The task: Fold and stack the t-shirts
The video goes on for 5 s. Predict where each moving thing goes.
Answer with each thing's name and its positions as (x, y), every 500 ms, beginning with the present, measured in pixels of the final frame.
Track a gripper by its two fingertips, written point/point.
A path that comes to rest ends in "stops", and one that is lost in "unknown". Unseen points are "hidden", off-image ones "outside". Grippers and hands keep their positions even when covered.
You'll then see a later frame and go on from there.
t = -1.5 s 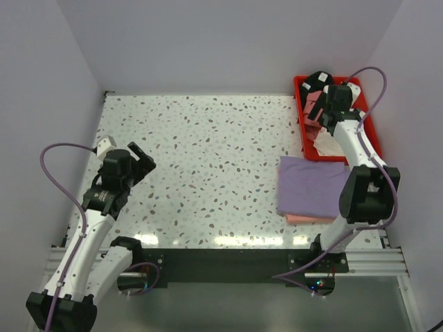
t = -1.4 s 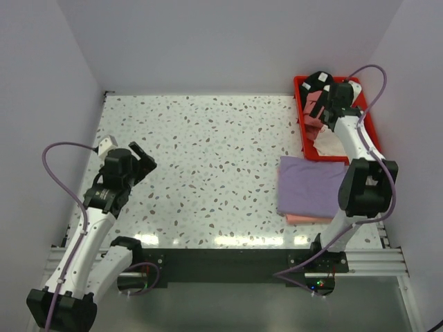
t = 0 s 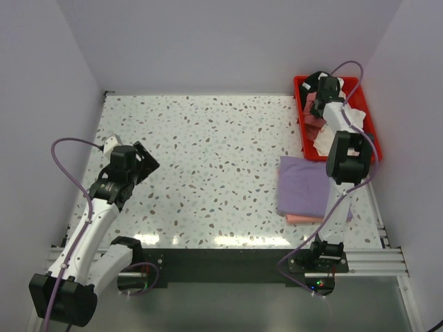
salmon red t-shirt: (316, 115) (310, 102) (303, 87) (264, 80) (210, 107) (189, 140) (183, 151) stops
robot's left gripper: (136, 175)/(155, 160) (136, 175)/(154, 160) (135, 175)/(154, 159) (136, 174)/(155, 158) (132, 175)/(150, 160) (130, 183)/(149, 168) (144, 194)/(162, 181) (163, 186)/(175, 178) (169, 179)/(173, 176) (164, 174)/(164, 174) (144, 168)/(144, 168)
robot's right gripper: (318, 113)/(318, 113) (322, 96)/(322, 96) (327, 59)/(327, 59) (273, 37)/(273, 37) (209, 65)/(209, 65) (178, 102)/(178, 102) (183, 141)/(203, 133) (235, 165)/(256, 161) (237, 175)/(258, 171) (227, 179)/(246, 175) (208, 168)/(220, 167)

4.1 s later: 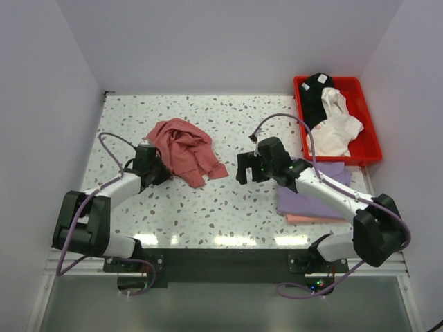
salmon red t-shirt: (183, 150) (182, 150) (182, 151) (190, 155) (198, 159) (202, 163) (205, 166) (203, 168) (205, 167) (205, 167) (218, 160)
robot's left gripper: (170, 176)/(172, 175) (159, 171)/(159, 171) (143, 169)/(143, 169) (130, 156)/(130, 156) (82, 124)/(82, 124) (25, 138)/(25, 138) (91, 116)/(91, 116) (100, 151)/(115, 133) (125, 165)/(141, 147) (127, 172)/(143, 154) (125, 174)/(140, 155)
robot's right gripper: (237, 177)/(257, 172) (221, 177)/(239, 174) (209, 165)/(216, 165) (222, 151)/(222, 151) (272, 101)/(272, 101) (335, 97)/(335, 97) (298, 87)/(298, 87) (251, 112)/(273, 109) (200, 184)/(219, 173) (195, 207)/(213, 196) (227, 178)/(247, 174)

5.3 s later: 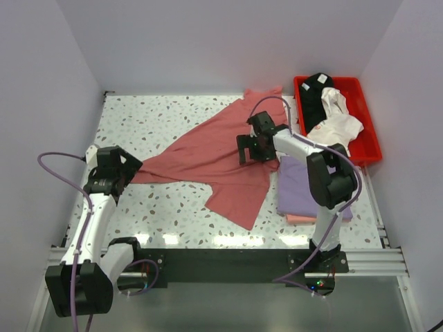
salmon red t-shirt: (226, 156) (226, 156) (226, 156) (226, 156) (226, 156) (225, 155) (225, 154) (225, 153) (226, 151) (215, 131) (199, 111)
robot's left gripper: (123, 183)/(137, 163) (123, 192)/(130, 180) (124, 186)/(129, 178) (128, 179)/(131, 175) (130, 179)/(130, 179) (122, 173)/(122, 173) (121, 172)/(121, 172) (121, 173)/(121, 173) (121, 172)/(121, 172) (104, 111)/(104, 111) (34, 79)/(34, 79)
robot's right gripper: (240, 163)/(260, 161) (235, 155)/(254, 150) (235, 161)/(253, 157) (235, 163)/(254, 158) (236, 166)/(255, 161) (224, 219)/(240, 203) (239, 236)/(249, 225) (242, 233)/(246, 230) (245, 208)/(245, 208) (283, 83)/(283, 83) (351, 47)/(351, 47)

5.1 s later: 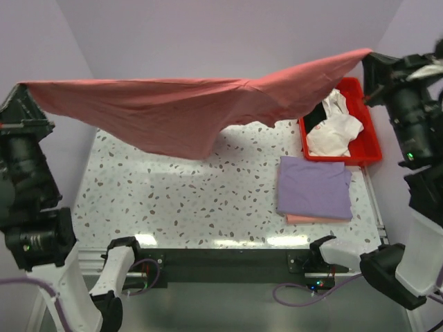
salmon red t-shirt: (197, 108) (208, 171) (204, 186) (201, 182) (200, 176) (200, 182) (200, 187) stops
robot's left gripper: (17, 82)/(17, 82) outside (101, 109)/(101, 109) (129, 123)/(129, 123) (127, 124)/(127, 124) (119, 129)/(119, 129) (116, 140)/(116, 140) (112, 152)/(115, 149) (102, 158)/(119, 140) (129, 161)/(147, 147) (129, 165)/(147, 152)
robot's right gripper: (366, 48)/(366, 48) (414, 46)/(414, 46) (278, 62)/(278, 62) (255, 106)/(255, 106) (257, 105)/(257, 105) (265, 119)/(265, 119) (273, 142)/(273, 142) (272, 165)/(276, 164) (255, 170)/(271, 164) (238, 180)/(247, 173) (239, 168)/(241, 167)

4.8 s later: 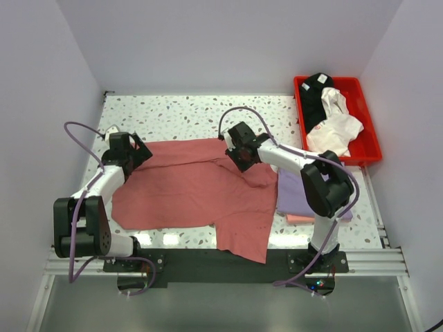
robot's right gripper: (240, 169)/(242, 167) (239, 174)/(243, 171) (242, 169)/(242, 169) (242, 150)/(245, 146) (247, 146)/(256, 138) (231, 165)/(237, 159) (230, 156)/(234, 152) (232, 160)/(236, 156) (236, 160)/(239, 156) (237, 162)/(237, 162) (232, 173)/(232, 173)

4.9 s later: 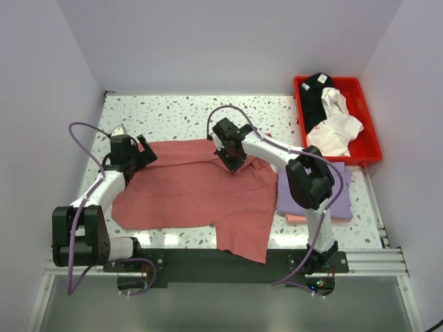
salmon red t-shirt: (200, 189) (200, 190) (200, 190) (200, 190) (200, 190) (200, 190) (200, 190) (200, 190) (200, 190) (199, 179) (198, 167)
robot's left gripper: (136, 166)/(154, 154) (135, 166)/(154, 154) (135, 166)/(154, 154) (140, 165)/(158, 153) (137, 162)/(155, 150) (134, 162)/(152, 150) (134, 162)/(152, 150) (133, 160)/(151, 147) (135, 157)/(152, 145) (133, 147)/(149, 135) (131, 138)/(148, 126)
robot's right gripper: (232, 171)/(232, 171) (224, 179)/(224, 179) (214, 176)/(234, 170) (247, 175)/(258, 165) (256, 167)/(260, 163) (258, 165)/(258, 165) (249, 181)/(258, 176) (240, 164)/(262, 157) (242, 145)/(261, 144) (245, 131)/(263, 132) (243, 121)/(260, 122)

